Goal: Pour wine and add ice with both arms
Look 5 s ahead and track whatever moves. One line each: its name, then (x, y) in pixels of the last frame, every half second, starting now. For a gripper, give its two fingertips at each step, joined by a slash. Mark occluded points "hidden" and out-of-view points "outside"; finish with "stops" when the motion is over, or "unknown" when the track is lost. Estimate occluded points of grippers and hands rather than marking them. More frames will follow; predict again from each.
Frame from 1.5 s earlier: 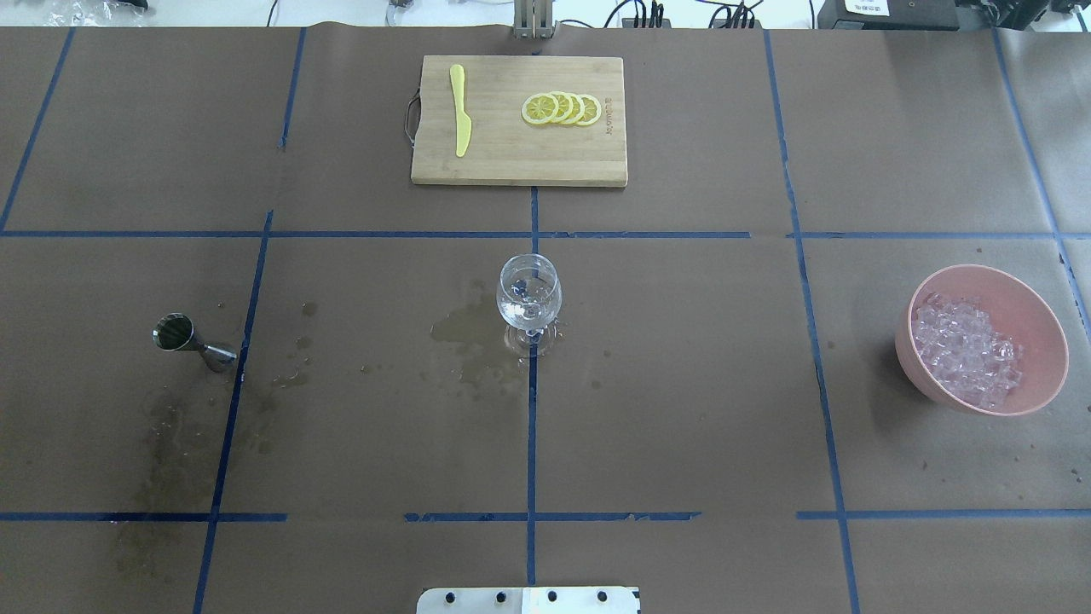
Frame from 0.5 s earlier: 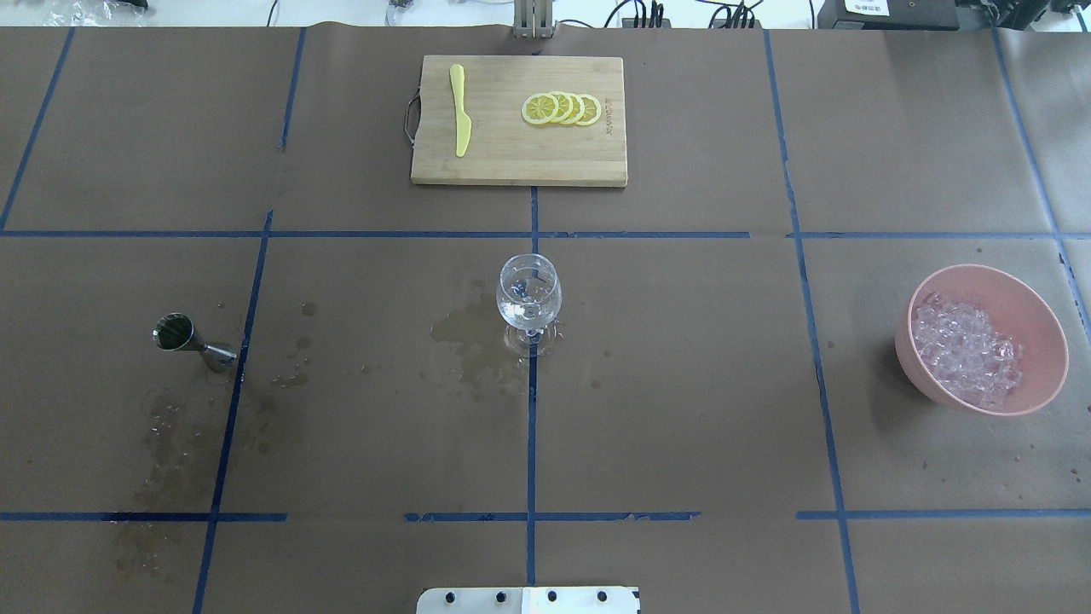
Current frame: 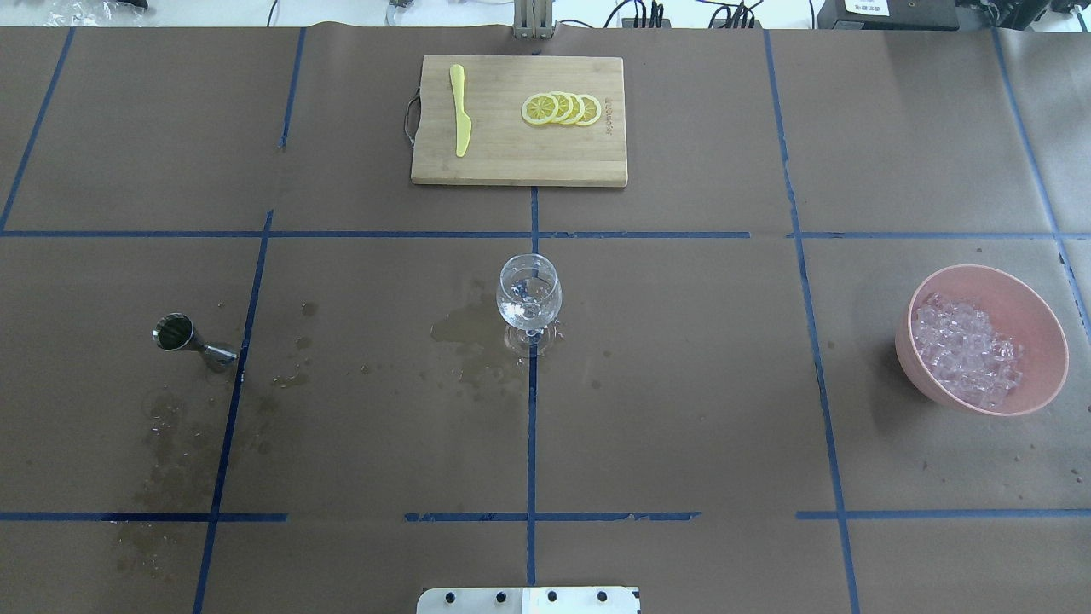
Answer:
robot's left gripper: outside outside/(25, 318) (37, 359)/(106, 351) (81, 388)/(152, 375) (91, 384)/(164, 372) (122, 378)/(193, 371) (156, 372)/(224, 367) (175, 361)/(238, 356) (167, 343)/(229, 337) (178, 338)/(238, 331) (182, 335)/(236, 329)

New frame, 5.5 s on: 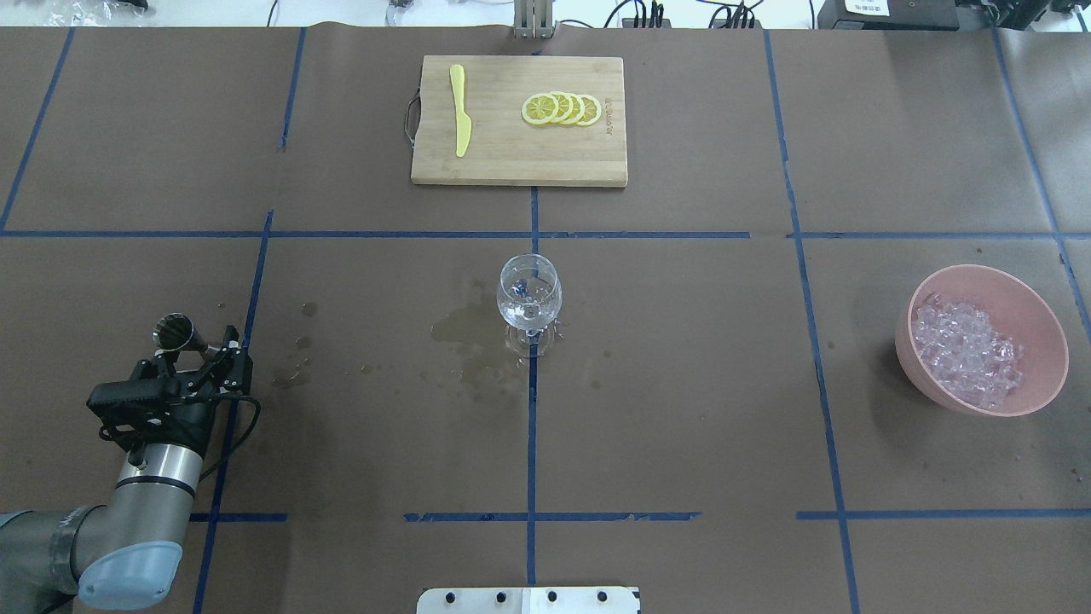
steel jigger: (194, 343) (194, 344) (191, 335) (190, 314) (198, 264) (221, 221) (266, 200) (323, 193) (363, 204) (402, 216) (440, 229)
robot's left gripper: (180, 334)/(232, 328) (183, 333)/(228, 328) (198, 327)/(213, 325) (185, 305)/(201, 303) (193, 258)/(209, 256) (212, 201)/(230, 200) (266, 183)/(285, 184) (332, 177)/(351, 180) (385, 184)/(404, 187) (403, 191)/(421, 196) (434, 215)/(452, 222)
robot's right gripper: outside outside outside outside outside outside outside outside (1044, 218)/outside (1007, 223)/(1075, 232) (978, 227)/(1048, 233)

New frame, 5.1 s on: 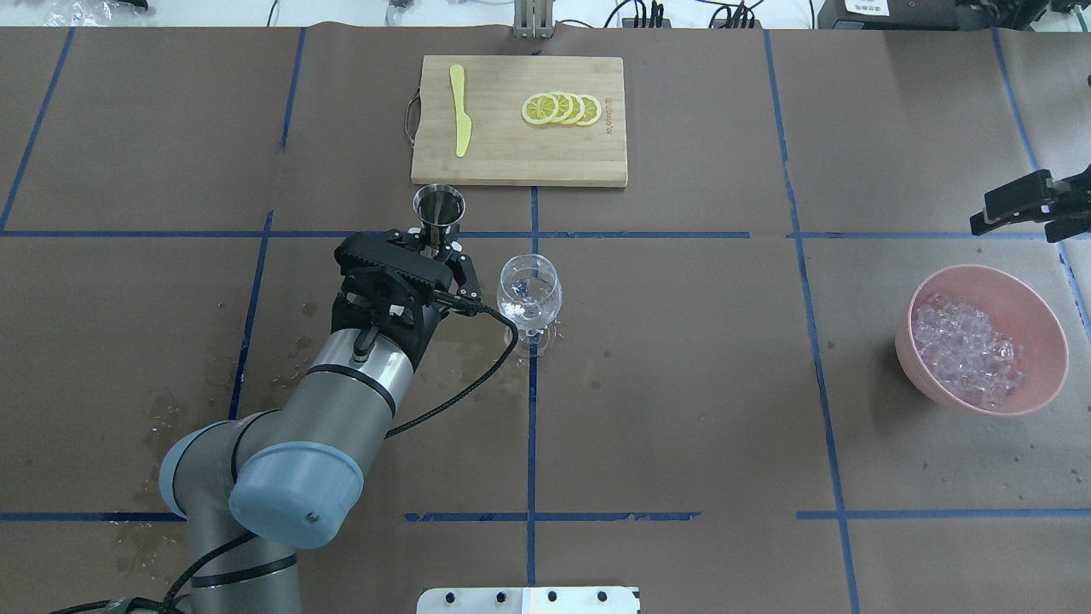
steel jigger: (445, 230) (452, 234) (460, 238) (465, 241) (465, 241) (469, 238) (470, 239) (468, 242) (467, 246) (427, 252) (351, 262)
robot's left gripper: (436, 217)/(453, 224) (442, 226)/(458, 235) (452, 224)/(467, 234) (449, 218)/(462, 230) (448, 212)/(458, 225) (459, 210)/(466, 223) (466, 206)/(470, 220) (467, 214)/(468, 227) (466, 215)/(467, 229) (440, 221)/(445, 233) (359, 236)/(368, 248)
robot's right gripper: (975, 228)/(1045, 234) (926, 242)/(996, 249) (912, 249)/(982, 256) (918, 253)/(988, 260) (924, 259)/(994, 266) (926, 261)/(996, 268) (927, 263)/(997, 270) stops

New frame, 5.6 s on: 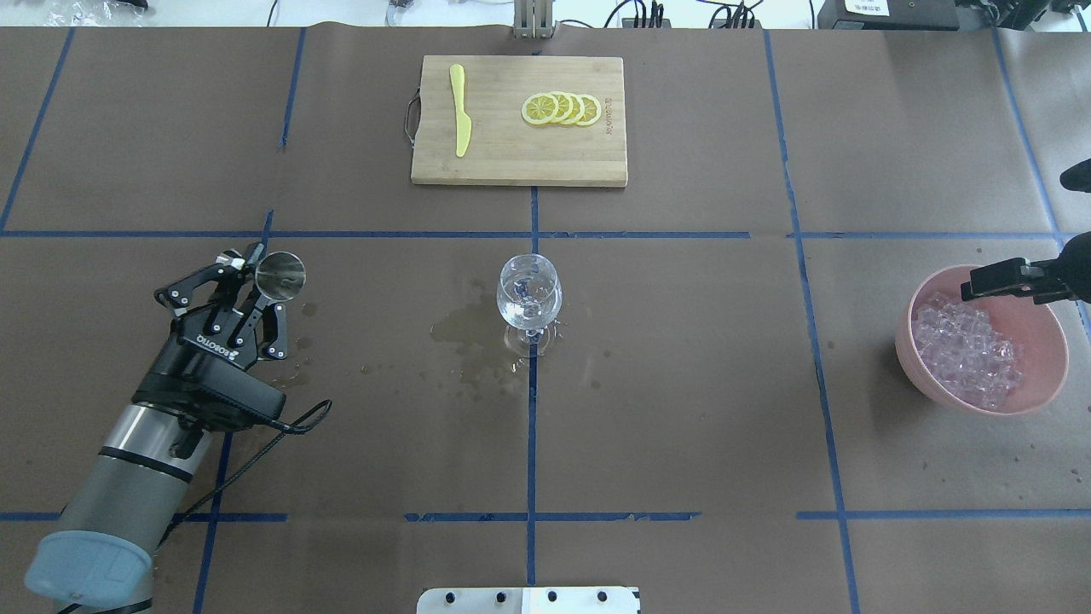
steel jigger: (259, 273) (229, 271) (204, 268) (193, 265) (194, 266) (196, 268) (196, 281) (195, 297) (194, 314) (193, 321) (188, 327)
clear ice cube: (965, 343) (965, 343) (965, 343) (965, 343) (965, 343) (965, 343) (970, 334) (976, 323) (982, 313) (980, 300) (982, 296)
robot's left gripper: (259, 242)/(275, 253) (213, 244)/(232, 253) (201, 243)/(221, 251) (201, 244)/(221, 252) (202, 245)/(222, 252) (203, 246)/(223, 253) (222, 262)/(240, 270) (214, 293)/(229, 297) (210, 305)/(225, 307) (202, 309)/(218, 309) (195, 314)/(210, 314)
robot's right gripper: (964, 293)/(1031, 296) (946, 317)/(1013, 315) (938, 331)/(1005, 327) (944, 337)/(1010, 333) (948, 346)/(992, 343) (963, 346)/(982, 345) (983, 337)/(1002, 335) (986, 323)/(1006, 322) (980, 309)/(998, 308) (977, 298)/(994, 297) (977, 292)/(994, 292)

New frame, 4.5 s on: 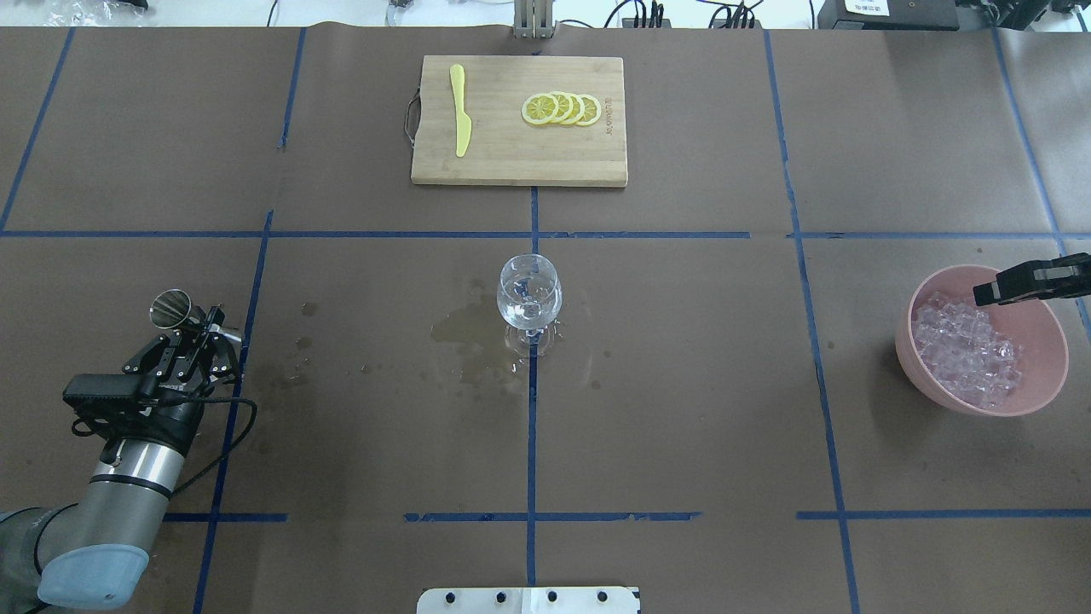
clear ice cube: (980, 300) (982, 296) (947, 275) (908, 253) (870, 231) (803, 226) (740, 235) (703, 235) (649, 239) (580, 247) (533, 265)
robot's left gripper: (202, 309)/(217, 309) (195, 314)/(210, 314) (191, 317)/(206, 317) (194, 318)/(209, 318) (191, 319)/(214, 318) (182, 323)/(229, 323) (174, 336)/(241, 338) (168, 368)/(237, 373) (169, 419)/(242, 428) (156, 450)/(234, 462) (110, 385)/(188, 404)
robot's right gripper: (977, 297)/(994, 297) (977, 292)/(994, 291) (970, 281)/(987, 279) (937, 248)/(954, 249) (872, 226)/(888, 228) (801, 218)/(817, 223) (725, 231)/(742, 235) (695, 232)/(713, 236) (657, 229)/(675, 233) (583, 239)/(602, 243) (520, 258)/(540, 260)

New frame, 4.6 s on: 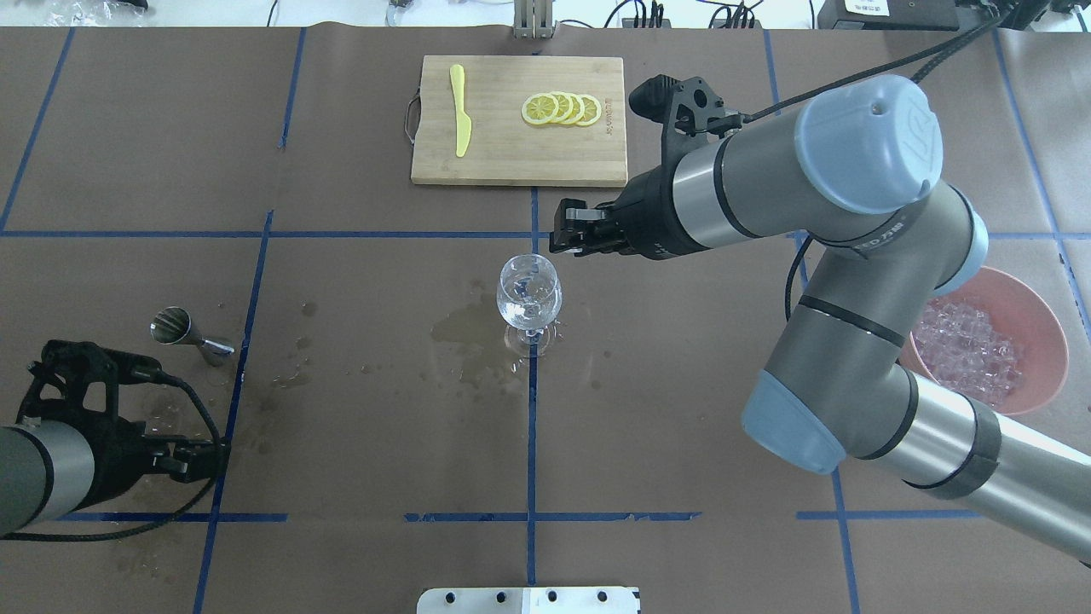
clear ice cube: (559, 249) (522, 272) (518, 284) (530, 298) stops
robot's left gripper: (145, 432)/(224, 447) (96, 372)/(176, 392) (54, 329)/(136, 353) outside/(61, 310) outside outside outside outside outside outside outside
robot's right gripper: (556, 243)/(576, 246) (514, 269)/(534, 271) (511, 282)/(532, 284) (493, 268)/(564, 276) (545, 227)/(617, 242) (648, 194)/(715, 204) (759, 192)/(824, 190) (877, 183)/(945, 168) (1054, 163)/outside outside outside

